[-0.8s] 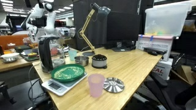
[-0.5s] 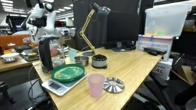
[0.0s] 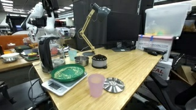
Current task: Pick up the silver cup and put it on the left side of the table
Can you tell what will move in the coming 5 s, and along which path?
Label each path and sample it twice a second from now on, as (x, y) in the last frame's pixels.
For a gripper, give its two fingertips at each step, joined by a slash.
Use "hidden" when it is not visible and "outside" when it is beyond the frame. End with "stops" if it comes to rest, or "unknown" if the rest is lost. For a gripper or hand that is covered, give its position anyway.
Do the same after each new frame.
gripper: (56, 17)/(50, 17) (70, 28)/(66, 27) (70, 28)/(66, 27) (72, 40)/(68, 39) (78, 47)/(75, 45) (77, 46)/(74, 44) (77, 56)/(74, 53) (81, 60)/(79, 57) (85, 64)/(83, 61) (85, 63)/(84, 62) (84, 63)/(84, 62)

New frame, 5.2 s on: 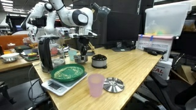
small silver pot with handles: (81, 59) (80, 49) (89, 42) (102, 41) (105, 40) (108, 44) (121, 54) (118, 59) (114, 65) (113, 68) (113, 68)
gripper: (83, 60)/(82, 60) (80, 49)/(79, 49) (90, 43)/(90, 43) (103, 41)/(103, 41) (103, 42)/(103, 42) (105, 45)/(105, 45) (116, 56)/(117, 56) (111, 61)/(112, 61) (109, 62)/(110, 62) (108, 60)/(113, 59) (111, 47)/(116, 45)

